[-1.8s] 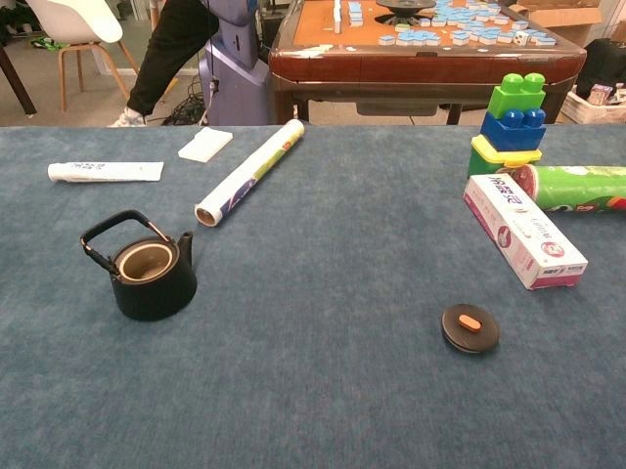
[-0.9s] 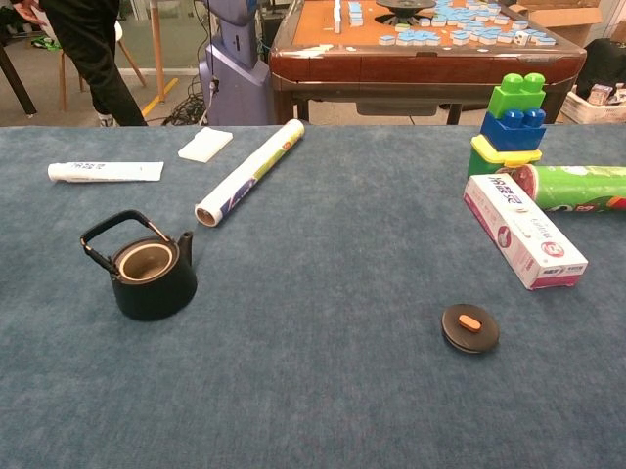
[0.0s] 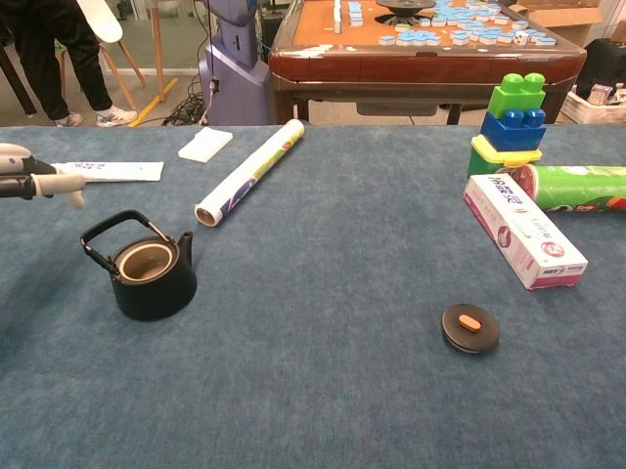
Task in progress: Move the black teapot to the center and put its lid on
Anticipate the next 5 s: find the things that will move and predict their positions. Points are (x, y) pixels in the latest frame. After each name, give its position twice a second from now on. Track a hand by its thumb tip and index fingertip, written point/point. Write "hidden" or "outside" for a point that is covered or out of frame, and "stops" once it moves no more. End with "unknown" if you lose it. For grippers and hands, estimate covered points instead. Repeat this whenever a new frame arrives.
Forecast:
black teapot: (149, 271) (149, 271) (167, 278) (166, 275) (154, 266) (152, 242) (203, 216) (265, 214) (289, 230) (307, 248) (316, 254)
left robot hand: (84, 182)/(80, 206) (117, 199)/(105, 239) (141, 234)/(135, 221) (143, 234)/(135, 223) (143, 227)/(134, 216) (156, 198)/(144, 189) (203, 167)/(188, 158) (269, 164)/(254, 154) (309, 186)/(298, 176) (319, 204)/(309, 194) (313, 212)/(299, 202)

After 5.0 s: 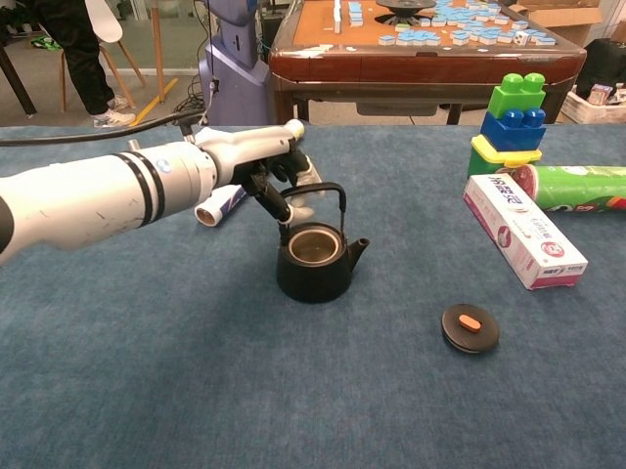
round black lid with orange knob: (471, 328) (471, 328) (471, 328) (471, 328) (471, 328) (471, 328) (471, 328) (471, 328) (471, 328) (466, 325) (456, 310)
left robot hand: (313, 212)/(299, 202) (311, 220)/(326, 152) (236, 189)/(254, 112) (128, 170)/(147, 80) (2, 169)/(18, 64) outside outside outside outside outside outside
right robot hand: outside outside outside outside (614, 204)/(579, 152) (556, 302)/(484, 253) (517, 335)/(455, 294) (503, 343)/(444, 305) (496, 346)/(438, 309) (488, 346)/(434, 311) (476, 333)/(428, 297)

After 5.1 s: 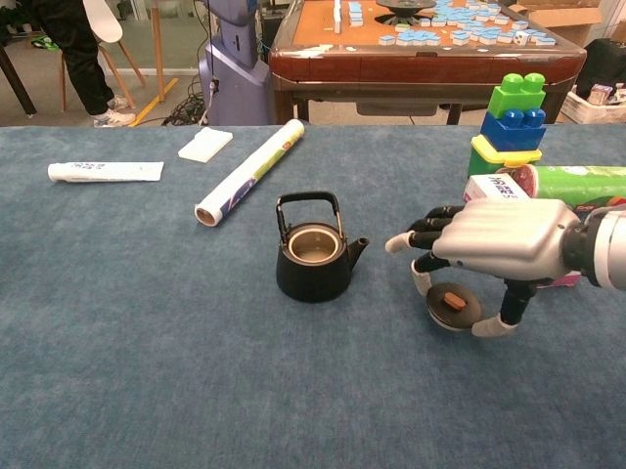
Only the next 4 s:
round black lid with orange knob: (454, 306) (391, 225) (335, 220) (321, 228) (313, 240) stops
right robot hand: (473, 330)/(426, 294) (407, 248)/(365, 212) (347, 240)/(311, 208) (335, 247)/(299, 215) (326, 248)/(289, 218) (342, 221)/(298, 184) (459, 157)/(416, 106) outside outside

